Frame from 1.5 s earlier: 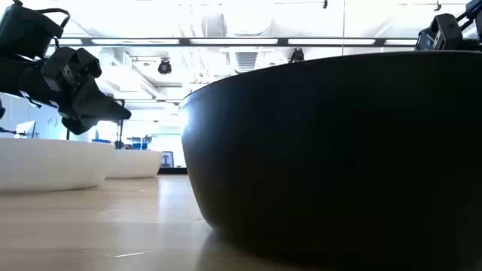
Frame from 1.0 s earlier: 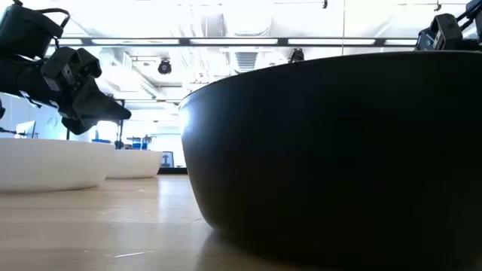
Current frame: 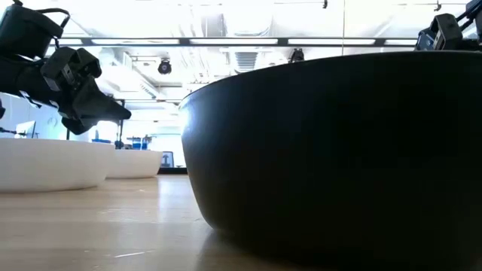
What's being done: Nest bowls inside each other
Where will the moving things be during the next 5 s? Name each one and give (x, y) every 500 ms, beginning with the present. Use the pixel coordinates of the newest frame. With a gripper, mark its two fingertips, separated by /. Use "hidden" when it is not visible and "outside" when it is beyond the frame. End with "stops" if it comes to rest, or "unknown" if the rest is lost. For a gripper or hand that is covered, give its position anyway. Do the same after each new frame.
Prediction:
robot's left gripper: (124, 124)/(124, 124) (124, 124)/(124, 124) (124, 124)/(124, 124) (124, 124)/(124, 124) (124, 124)/(124, 124) (124, 124)/(124, 124) (124, 124)/(124, 124) (124, 124)/(124, 124) (124, 124)/(124, 124) (138, 83)/(138, 83) outside
robot's right gripper: (361, 86)/(361, 86) (361, 86)/(361, 86) (361, 85)/(361, 85) (361, 74)/(361, 74) (361, 64)/(361, 64) (364, 56)/(364, 56) (366, 30)/(366, 30) (338, 9)/(338, 10) outside outside outside

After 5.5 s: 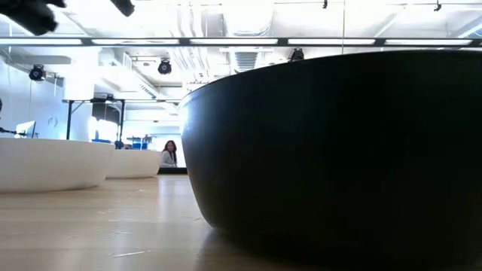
robot's left gripper: outside outside outside (172, 27)/(172, 27) (151, 57)/(151, 57) (142, 75)/(142, 75) (147, 79)/(147, 79) (148, 78)/(148, 78) (156, 71)/(156, 71) (161, 66)/(161, 66) (164, 64)/(164, 64)
robot's right gripper: outside (288, 1)/(288, 1) (282, 12)/(282, 12) (273, 37)/(273, 37) (297, 60)/(297, 61) (387, 87)/(390, 89) (429, 110)/(428, 111) (439, 140)/(431, 140) (450, 162)/(443, 162) (447, 162)/(447, 162) (391, 122)/(391, 122)

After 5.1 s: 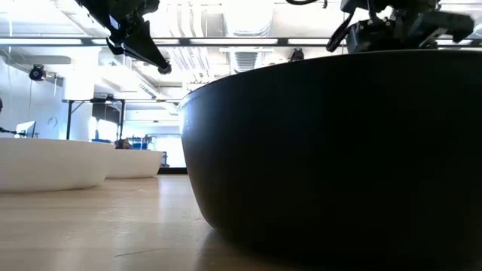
white bowl: hidden hidden hidden hidden hidden (393, 60) (278, 11) (248, 23) (241, 44) hidden hidden
robot's left gripper: (163, 64)/(163, 64) (163, 65)/(163, 65) (163, 65)/(163, 65) (163, 65)/(163, 65) (163, 65)/(163, 65) (163, 65)/(163, 65) (149, 60)/(149, 60) (125, 34)/(125, 34) (113, 46)/(113, 46) (108, 60)/(108, 60) (107, 62)/(107, 62)
robot's right gripper: (382, 121)/(382, 121) (404, 144)/(392, 144) (408, 150)/(396, 150) (418, 176)/(405, 175) (390, 160)/(390, 160) (350, 102)/(350, 102) (261, 36)/(261, 36) (233, 47)/(233, 47) (257, 94)/(257, 94) (263, 119)/(263, 119) (272, 140)/(272, 140)

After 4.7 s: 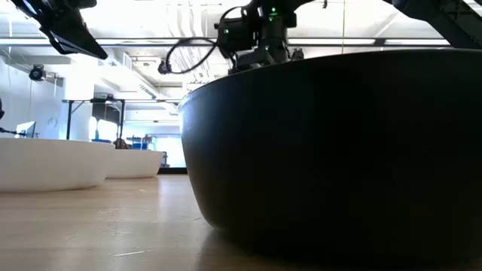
robot's left gripper: (107, 62)/(107, 62) (106, 63)/(106, 63) (105, 64)/(105, 64) (106, 64)/(106, 63) (109, 61)/(109, 61) (109, 61)/(109, 61) (109, 62)/(109, 62) (107, 61)/(107, 61) (104, 54)/(104, 54) (101, 49)/(101, 49) (123, 40)/(123, 40)
robot's right gripper: (266, 126)/(266, 126) (272, 145)/(272, 145) (258, 144)/(260, 145) (250, 112)/(256, 118) (270, 133)/(270, 134) (246, 105)/(246, 105) (204, 90)/(204, 90) (190, 113)/(190, 113) (194, 123)/(194, 123) (190, 61)/(190, 61) (277, 18)/(277, 18)

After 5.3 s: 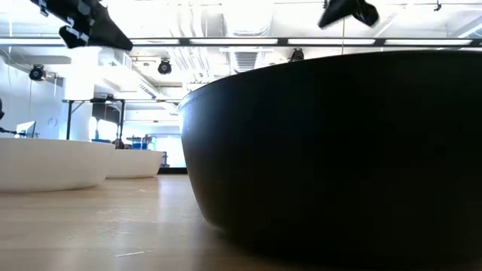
white bowl: (124, 163) (124, 163) (124, 163) (124, 163) (120, 160) (157, 104) (199, 79) (242, 62) hidden (245, 96) (238, 99)
robot's left gripper: (133, 53)/(134, 52) (137, 106)/(146, 103) (149, 134)/(158, 132) (140, 153)/(146, 154) (132, 146)/(132, 146) (147, 88)/(147, 88) (174, 17)/(174, 17) (193, 60)/(193, 60) (211, 101)/(211, 101) (203, 89)/(203, 89) (197, 99)/(197, 99)
robot's right gripper: (313, 32)/(313, 32) (307, 40)/(307, 40) (305, 38)/(305, 38) (305, 36)/(305, 36) (305, 35)/(305, 35) (306, 34)/(306, 34) (314, 44)/(314, 44) (346, 53)/(346, 53) (362, 50)/(362, 50) (363, 46)/(363, 46) (363, 46)/(363, 46)

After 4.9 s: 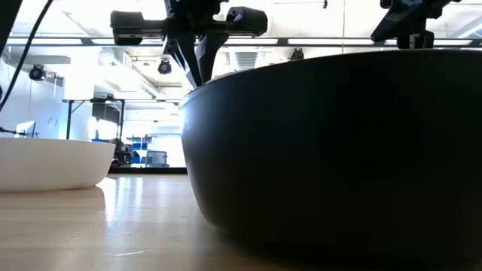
white bowl: (36, 165) (36, 165) (36, 165) (36, 165) (36, 165) (36, 165) (36, 165) (36, 165) (70, 165) (113, 164) (121, 164)
robot's left gripper: (201, 96)/(201, 96) (190, 114)/(190, 114) (199, 123)/(199, 123) (197, 130)/(197, 130) (211, 119)/(194, 121) (162, 94)/(145, 90) (114, 114)/(97, 112) (113, 140)/(100, 140) (105, 157)/(95, 156) (139, 101)/(139, 101) (138, 121)/(138, 119)

